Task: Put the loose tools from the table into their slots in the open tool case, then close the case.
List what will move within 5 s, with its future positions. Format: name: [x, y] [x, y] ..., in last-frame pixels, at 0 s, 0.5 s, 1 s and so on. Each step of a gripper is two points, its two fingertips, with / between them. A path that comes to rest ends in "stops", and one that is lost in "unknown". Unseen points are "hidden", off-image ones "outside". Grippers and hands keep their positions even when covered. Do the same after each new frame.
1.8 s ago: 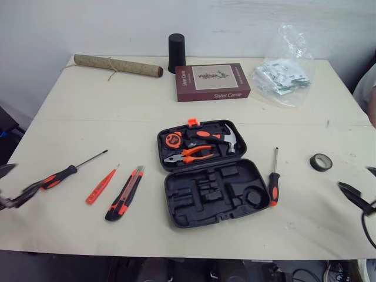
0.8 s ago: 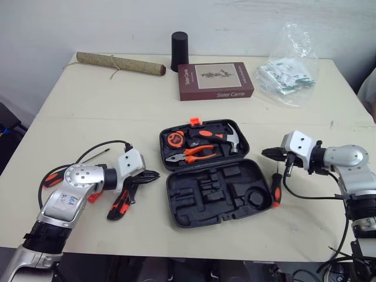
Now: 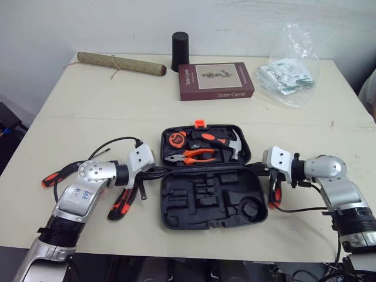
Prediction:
black plastic tool case: [211, 177] [203, 191] [201, 202] stops
black and orange Phillips screwdriver: [69, 172] [69, 172] [69, 172] [69, 172] [69, 172] [69, 172] [69, 172] [69, 172] [68, 171] [86, 161] [117, 165]
left gripper: [170, 170]/[170, 173] [162, 180]/[162, 183] [155, 192]/[155, 195] [150, 197]/[150, 200] outside [17, 160]/[45, 172] [27, 165]/[54, 175] [44, 172]/[67, 183] [56, 174]/[67, 184] [76, 164]/[82, 174] [106, 167]/[110, 178]
right gripper: [246, 166]/[246, 168] [240, 184]/[240, 187] [243, 195]/[243, 198] [284, 197]/[280, 203] [375, 203]/[361, 217] [358, 189]/[332, 202] [298, 165]/[277, 191] [252, 154]/[239, 193] [248, 162]/[238, 203] [262, 166]/[252, 204] [271, 169]/[260, 205]

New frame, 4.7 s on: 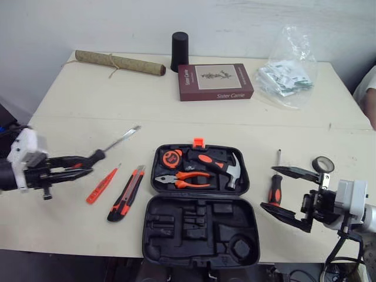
black and orange Phillips screwdriver: [99, 155] [129, 172] [160, 189] [184, 202] [184, 198] [184, 196] [184, 196] [186, 198] [187, 202] stops
black and orange flathead screwdriver: [275, 182] [276, 182] [278, 183] [279, 184] [279, 184] [279, 184] [279, 184] [279, 185] [279, 188] stops
black and orange utility knife: [125, 195] [127, 194] [128, 194] [129, 193] [129, 193] [129, 193] [129, 193] [130, 194] [136, 199] [135, 200] [128, 199]
left gripper: [88, 158]/[93, 170] [118, 173]/[121, 183] [149, 187]/[149, 196] [173, 197]/[171, 206] [173, 192]/[173, 205] [176, 188]/[176, 202] [188, 193]/[187, 195] [190, 194]/[189, 197] [190, 198]/[189, 201] [191, 200]/[190, 203] [171, 192]/[173, 199]
right gripper: [271, 167]/[260, 204] [270, 170]/[259, 206] [270, 172]/[258, 208] [269, 174]/[258, 211] [268, 180]/[259, 217] [269, 187]/[262, 224] [275, 199]/[268, 235] [279, 199]/[271, 235] [280, 197]/[270, 231] [276, 191]/[264, 223] [286, 185]/[271, 217]

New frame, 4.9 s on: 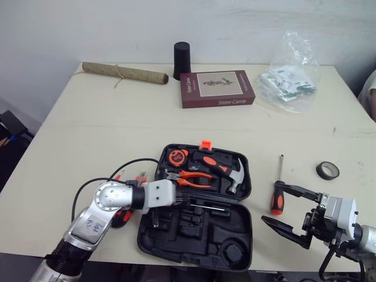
black and orange flathead screwdriver: [278, 189] [278, 189] [278, 188] [274, 183] [274, 182] [276, 176] [272, 166] [216, 205] [205, 213] stops
left gripper: [190, 199]/[190, 202] [94, 163]/[106, 189] [13, 184]/[42, 198] [83, 159]/[101, 182] [150, 175]/[154, 210] [156, 183]/[159, 221] [154, 188]/[155, 227] [136, 203]/[136, 243] stops
right gripper: [274, 184]/[261, 217] [333, 189]/[310, 215] outside [344, 194]/[315, 206] [291, 189]/[267, 197] [283, 185]/[266, 189] [282, 174]/[272, 180] [233, 202]/[229, 215] [223, 208]/[221, 222] stops

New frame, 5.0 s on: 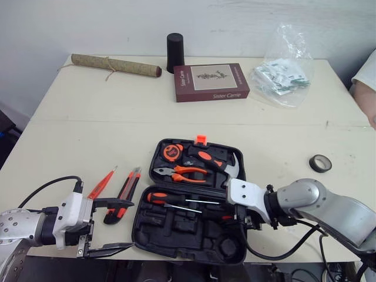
orange voltage tester pen: [99, 189] [99, 189] [99, 189] [99, 189] [99, 189] [99, 189] [99, 189] [99, 188] [102, 180] [145, 198] [168, 209]
left gripper: [135, 204]/[134, 244] [135, 203]/[135, 242] [135, 201]/[136, 240] [118, 200]/[122, 236] [34, 200]/[45, 225] [26, 190]/[44, 208] [76, 185]/[93, 201] [89, 185]/[102, 197] [96, 182]/[102, 188] [133, 197]/[133, 204] [154, 206]/[153, 214]
right gripper: [222, 209]/[220, 223] [214, 209]/[212, 219] [205, 209]/[205, 216] [214, 205]/[213, 211] [292, 183]/[284, 205] [305, 161]/[294, 193] [262, 161]/[255, 204] [245, 174]/[242, 222] [247, 175]/[242, 221] [270, 185]/[266, 226] [281, 193]/[278, 232]

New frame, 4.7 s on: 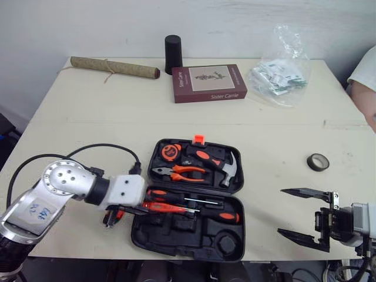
orange voltage tester pen: [166, 208] [170, 210] [174, 211] stops
black and orange utility knife: [120, 198] [124, 196] [127, 195] stops
left gripper: [150, 206]/[149, 213] [157, 207]/[155, 214] [164, 208]/[161, 215] [164, 207]/[162, 220] [161, 205]/[159, 226] [164, 204]/[162, 223] [171, 204]/[169, 212] [175, 207]/[174, 210] [179, 211]/[177, 214] [179, 213]/[178, 215] [173, 214]/[172, 217]
right gripper: [281, 190]/[277, 230] [282, 194]/[279, 234] [282, 198]/[280, 238] [278, 196]/[276, 237] [270, 190]/[268, 231] [265, 186]/[262, 227] [262, 184]/[258, 224] [260, 183]/[256, 223] [260, 185]/[256, 223] [262, 188]/[257, 227] [266, 190]/[262, 228]

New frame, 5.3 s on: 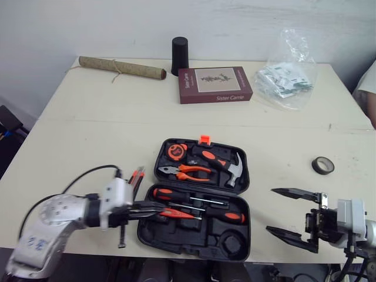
black and orange utility knife: [129, 194] [129, 194] [126, 196] [128, 194] [133, 191] [139, 188] [158, 208] [176, 228] [183, 237] [182, 239] [182, 240]
left gripper: [166, 206]/[164, 210] [9, 197]/[37, 213] [61, 184]/[85, 200] [94, 179]/[113, 196] [115, 181]/[126, 198] [135, 182]/[140, 200] [152, 201]/[153, 218] [169, 220]/[167, 236] [181, 222]/[176, 246] [189, 213]/[183, 249] [188, 226]/[184, 241]
right gripper: [271, 190]/[266, 227] [341, 194]/[325, 224] [295, 172]/[283, 206] [273, 168]/[264, 205] [266, 176]/[260, 216] [260, 184]/[256, 226] [261, 195]/[260, 239] [263, 206]/[264, 253] [265, 209]/[266, 255] [269, 206]/[267, 249] [269, 209]/[268, 251]

